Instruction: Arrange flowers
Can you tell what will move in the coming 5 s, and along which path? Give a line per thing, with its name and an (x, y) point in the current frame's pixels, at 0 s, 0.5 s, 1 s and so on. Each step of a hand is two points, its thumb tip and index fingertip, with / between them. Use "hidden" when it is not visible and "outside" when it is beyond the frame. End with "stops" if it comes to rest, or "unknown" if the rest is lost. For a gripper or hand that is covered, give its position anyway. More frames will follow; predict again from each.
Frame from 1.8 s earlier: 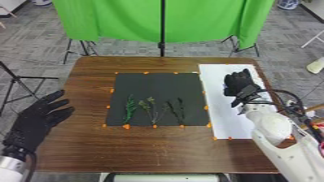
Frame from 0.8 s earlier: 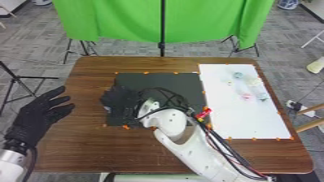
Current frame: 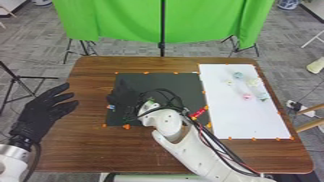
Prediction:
small blue flower: (112, 107) (116, 107) (120, 111) stops
pink flower: (247, 96) (247, 96) (247, 96) hidden hidden hidden hidden hidden hidden (127, 78) (126, 78)
left hand: (78, 103)/(74, 95) (79, 102)/(75, 94) (77, 104)/(73, 96) (74, 106)/(69, 99) (74, 106)/(70, 98) (75, 106)/(70, 98) (75, 106)/(70, 99) (73, 107)/(69, 100) (77, 106)/(73, 98) (82, 104)/(78, 96) (87, 102)/(83, 94)
right hand: (114, 109)/(108, 101) (117, 108)/(111, 100) (133, 95)/(126, 85) (195, 63)/(194, 48) (221, 80)/(222, 68) (247, 98)/(251, 87) (245, 100)/(247, 92) (227, 88)/(227, 80) (181, 84)/(178, 75) (128, 82)/(122, 73) (127, 82)/(123, 74)

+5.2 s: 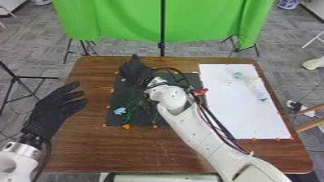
pink flower: (126, 79) (130, 79) (127, 94) stops
pale blue flower: (262, 97) (262, 97) (262, 97) (262, 97) (262, 97) (262, 97) (263, 97) (247, 96) (208, 94) (169, 92) (145, 92)
left hand: (88, 101)/(84, 93) (89, 99)/(86, 91) (89, 99)/(86, 91) (84, 105)/(81, 97) (82, 108)/(77, 101) (82, 109)/(77, 102) (83, 110)/(79, 102) (83, 110)/(79, 102) (84, 111)/(80, 103) stops
right hand: (127, 83)/(121, 74) (132, 83)/(128, 74) (130, 81)/(123, 71) (149, 63)/(143, 46) (212, 66)/(211, 46) (254, 87)/(257, 71) (261, 103)/(264, 93) (245, 101)/(248, 93) (208, 99)/(208, 90) (171, 96)/(167, 87) (148, 97)/(143, 87)

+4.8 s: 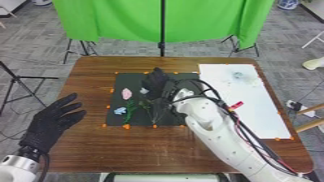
pale blue flower: (146, 90) (145, 94) (145, 96) (144, 100) stops
small cream flower: (229, 83) (229, 83) (229, 83) (229, 83) hidden hidden (229, 83) (229, 83) hidden (162, 88) (161, 94)
right hand: (149, 95)/(143, 85) (148, 98)/(142, 88) (149, 98)/(142, 87) (156, 96)/(151, 84) (197, 82)/(196, 69) (224, 78)/(225, 66) (228, 87)/(229, 77) (221, 85)/(221, 77) (194, 85)/(192, 77) (166, 92)/(162, 83) (164, 98)/(160, 90)

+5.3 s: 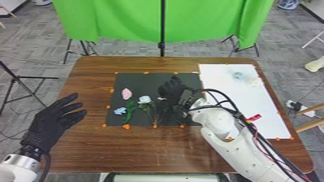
small cream flower: (161, 98) (159, 99) (159, 100) (160, 106) stops
large white flower: (254, 82) (254, 82) (254, 82) (254, 82) (254, 82) hidden hidden hidden hidden hidden (168, 85)
right hand: (164, 102)/(160, 93) (163, 103)/(158, 95) (163, 104)/(158, 95) (162, 105)/(157, 96) (169, 89)/(167, 79) (233, 76)/(235, 61) (247, 86)/(252, 76) (247, 86)/(250, 77) (228, 80)/(228, 72) (189, 79)/(186, 70) (168, 87)/(164, 78)

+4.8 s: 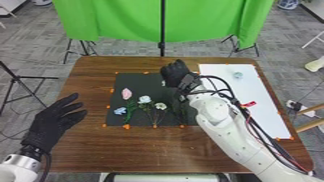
large white flower: (167, 82) (170, 89) (174, 92) stops
teal flower: (238, 76) (238, 76) (238, 76) (238, 76) hidden hidden hidden hidden (192, 106) (190, 109) (189, 110)
left hand: (87, 112)/(83, 104) (87, 112)/(83, 104) (87, 112)/(83, 104) (87, 112)/(83, 105) (86, 114)/(82, 106) (86, 113)/(82, 106) (86, 112)/(82, 104) (86, 112)/(82, 104) (86, 112)/(82, 104) (86, 112)/(82, 104) (84, 106)/(78, 99)
right hand: (168, 85)/(163, 76) (169, 91)/(164, 82) (170, 93)/(166, 83) (185, 75)/(185, 62) (221, 74)/(224, 61) (227, 79)/(230, 68) (225, 83)/(226, 75) (212, 94)/(212, 86) (196, 107)/(194, 99) (194, 105)/(186, 93) (217, 89)/(210, 71)

